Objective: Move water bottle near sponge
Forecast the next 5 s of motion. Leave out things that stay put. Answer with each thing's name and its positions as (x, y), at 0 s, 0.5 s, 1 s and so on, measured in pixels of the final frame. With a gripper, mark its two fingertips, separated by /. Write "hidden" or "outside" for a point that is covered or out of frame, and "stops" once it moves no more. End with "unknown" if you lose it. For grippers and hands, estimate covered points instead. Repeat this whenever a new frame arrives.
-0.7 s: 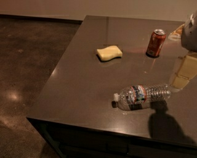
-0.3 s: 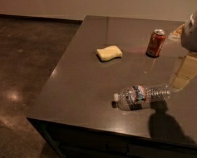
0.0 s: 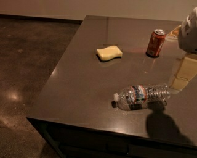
clear plastic water bottle: (143, 94) (143, 94) (143, 94) (143, 94) (143, 94) (142, 90) (138, 81) (132, 73) (127, 66) (124, 62) (121, 60)
robot gripper: (166, 39)/(172, 92) (156, 49)/(170, 100) (148, 59)/(168, 108) (143, 70)/(164, 111) (142, 80)/(156, 108) (144, 81)/(152, 99) (142, 73)/(148, 89) (137, 66)/(140, 82) (133, 61)/(135, 75) (129, 57)/(131, 71) (127, 56)/(128, 69)

